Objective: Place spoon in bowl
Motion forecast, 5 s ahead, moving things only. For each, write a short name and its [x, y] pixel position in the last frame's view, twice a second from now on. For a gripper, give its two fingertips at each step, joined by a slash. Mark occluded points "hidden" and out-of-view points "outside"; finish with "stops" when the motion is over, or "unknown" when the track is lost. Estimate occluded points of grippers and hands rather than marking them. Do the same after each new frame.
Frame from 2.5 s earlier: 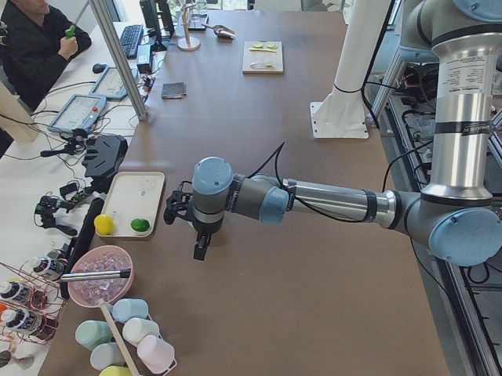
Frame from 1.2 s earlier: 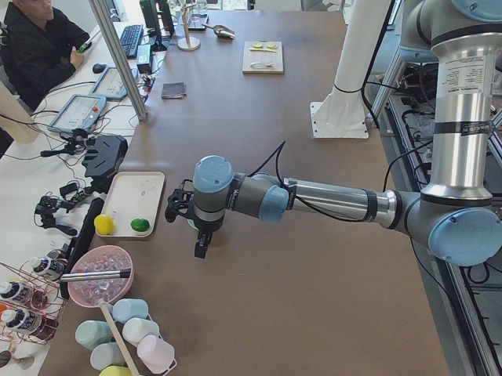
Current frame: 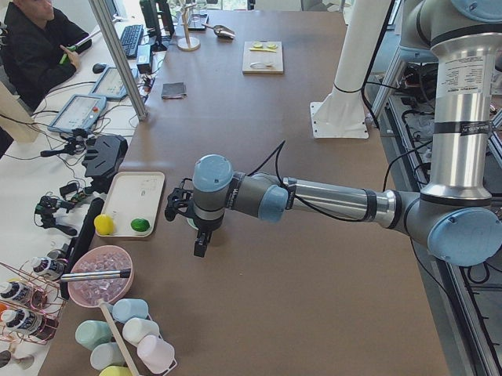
robot's left gripper: [201, 252]/[210, 226] [202, 252]/[211, 226] [203, 252]/[212, 226] [204, 248]/[213, 223] [196, 232]/[209, 211] [186, 235]/[196, 214] [191, 234]/[199, 214] [195, 240]/[202, 221] [200, 232]/[201, 228] [199, 203]/[199, 202] [199, 149]/[199, 148]

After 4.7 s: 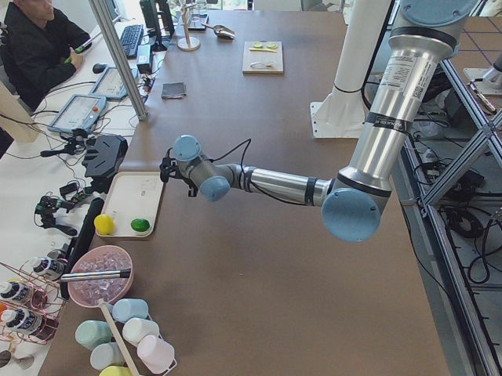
robot's left gripper: [195, 182]/[195, 181] [207, 133]/[207, 132] [230, 116]/[230, 115] [242, 119]/[242, 118] [242, 124]/[242, 123] [237, 119]/[237, 107] [218, 127]/[219, 110] [215, 133]/[216, 115] stops
robot's right gripper: [251, 10]/[251, 5] [247, 7]/[247, 2] [246, 8]/[245, 2] [247, 9]/[247, 4] [248, 10]/[248, 5] [247, 10]/[247, 6] [249, 20]/[250, 15] [252, 42]/[252, 36] [252, 58]/[251, 51] [254, 65]/[254, 58] [257, 67]/[256, 60]

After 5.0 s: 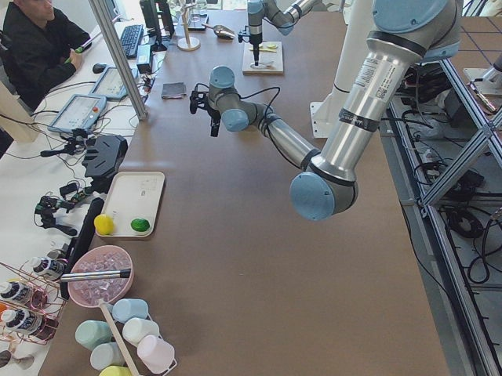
white spoon: [261, 65] [261, 65] [261, 65] [259, 60] [258, 55] [248, 68] [236, 84] [233, 97] [233, 104] [234, 108] [235, 111]
robot's left gripper: [213, 136]/[216, 118] [214, 136]/[216, 118] [214, 135]/[216, 117] [214, 135]/[216, 117] [215, 137]/[217, 119] [212, 158]/[218, 140] [211, 174]/[218, 156] [210, 179]/[216, 161] [208, 182]/[215, 164] stops
robot's right gripper: [257, 67]/[256, 60] [258, 69]/[257, 62] [258, 68]/[258, 65] [258, 67]/[258, 66] [254, 59]/[254, 58] [236, 64]/[237, 63] [224, 84]/[225, 83] [225, 98]/[226, 97] [227, 107]/[228, 105] [230, 108]/[231, 107] [227, 105]/[230, 99]

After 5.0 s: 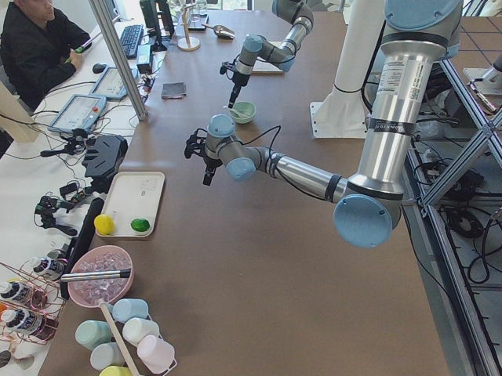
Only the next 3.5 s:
robot's left gripper: [206, 183]/[212, 165] [193, 180]/[200, 161] [188, 193]/[194, 174] [183, 228]/[191, 208] [189, 250]/[197, 226] [191, 255]/[197, 229] [199, 265]/[204, 238] [200, 267]/[205, 240]
robot's right gripper: [228, 106]/[230, 101] [222, 66]/[224, 61] [224, 34]/[224, 28] [233, 21]/[232, 15] [245, 14]/[244, 8] [250, 12]/[249, 6] stops

